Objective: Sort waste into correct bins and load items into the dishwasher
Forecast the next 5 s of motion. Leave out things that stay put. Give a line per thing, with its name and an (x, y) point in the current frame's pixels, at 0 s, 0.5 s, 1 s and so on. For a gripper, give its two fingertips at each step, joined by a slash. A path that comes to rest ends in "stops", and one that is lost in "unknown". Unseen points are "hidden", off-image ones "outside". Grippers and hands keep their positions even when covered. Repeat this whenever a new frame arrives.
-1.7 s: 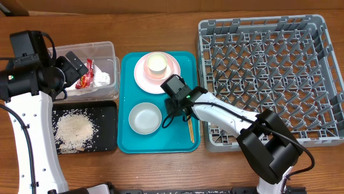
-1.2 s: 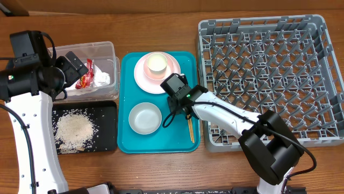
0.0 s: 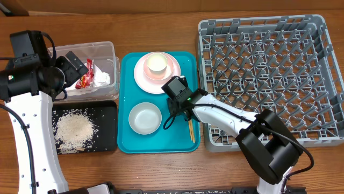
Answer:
wooden chopstick: (188, 112) (186, 111) (184, 111) (183, 111) (182, 111) hidden hidden hidden hidden (225, 66) (226, 69)
cream cup: (157, 64) (157, 64) (157, 64) (156, 63) (155, 63) (152, 63) (149, 64) stops
pink plate: (157, 73) (157, 73) (157, 73) (155, 73) (153, 73) (151, 73) stops
small pink bowl: (158, 66) (158, 66) (158, 66) (156, 66) (155, 66) (153, 66) stops
robot's right gripper: (173, 106)/(185, 103) (176, 104)/(188, 101) (173, 110)/(186, 106) (176, 111)/(182, 109) (179, 111)/(182, 110) (178, 102)/(178, 102) (201, 74)/(201, 74) (228, 65)/(228, 65) (227, 66)/(229, 66) (216, 70)/(225, 70) (221, 78)/(227, 78)

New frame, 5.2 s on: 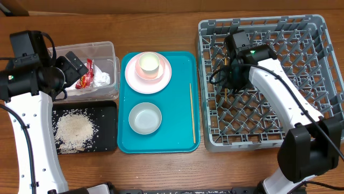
wooden chopstick: (226, 70) (226, 79) (227, 87) (228, 84) (228, 72) (226, 67) (221, 72) (218, 75) stops
robot's right gripper: (226, 84)/(231, 85) (225, 89)/(231, 90) (226, 94)/(227, 95) (228, 90)/(229, 90) (230, 84)/(230, 84) (226, 79)/(227, 79) (225, 82)/(231, 83) (214, 81)/(219, 82) (175, 98)/(181, 96) (178, 103)/(187, 101) (181, 104)/(193, 103)

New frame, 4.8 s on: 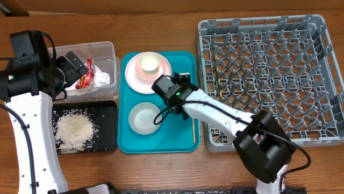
wooden chopstick: (192, 113) (192, 113) (191, 113) (188, 114) (186, 114) (184, 114) (195, 103) (224, 80) (234, 78) (232, 80) (230, 89)
robot's right gripper: (181, 103)/(192, 101) (181, 104)/(194, 104) (180, 107)/(193, 108) (178, 110)/(188, 110) (182, 110)/(186, 110) (184, 109)/(185, 109) (183, 96)/(183, 96) (224, 71)/(224, 71) (234, 70)/(234, 70) (231, 73)/(232, 73) (229, 75)/(234, 75)

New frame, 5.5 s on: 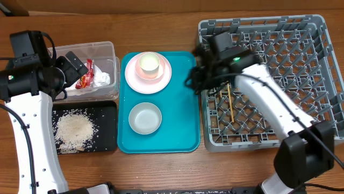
grey bowl: (145, 118) (145, 118) (145, 118) (145, 118) (146, 118) (151, 120) (160, 109) hidden (233, 24) (226, 35) (230, 38)
robot's right gripper: (183, 86)/(187, 86) (132, 126)/(137, 120) (127, 132)/(133, 125) (133, 134)/(138, 127) (139, 134)/(142, 131) (142, 133)/(142, 133) (151, 116)/(151, 116) (210, 41)/(210, 41) (236, 23)/(236, 23) (230, 33)/(230, 33) (243, 32)/(243, 34)

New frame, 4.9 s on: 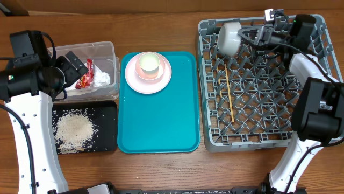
grey bowl: (230, 38) (230, 39) (230, 39) (230, 39) (234, 41) (237, 44) (238, 44) stops
robot's right gripper: (239, 33)/(239, 34) (255, 31)/(255, 33) (260, 23)/(260, 23) (219, 37)/(219, 37) (229, 39)/(229, 39) (240, 39)/(240, 39) (236, 41)/(236, 41) (178, 56)/(183, 55) (144, 61)/(152, 55) (139, 68)/(146, 62) (140, 73)/(146, 68)

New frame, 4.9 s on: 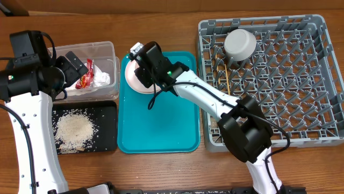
cream cup: hidden hidden (149, 57) (187, 50) (204, 50) (205, 60) (206, 66) (210, 66) (216, 64) (218, 78) (218, 78)
robot's right gripper: (139, 72)/(146, 66) (143, 71)/(144, 70) (142, 55)/(143, 55) (189, 49)/(189, 49) (206, 48)/(206, 48) (215, 57)/(215, 57) (214, 61)/(214, 61) (220, 64)/(220, 65) (224, 67)/(226, 70) (233, 70)/(236, 73) (216, 65)/(223, 65)

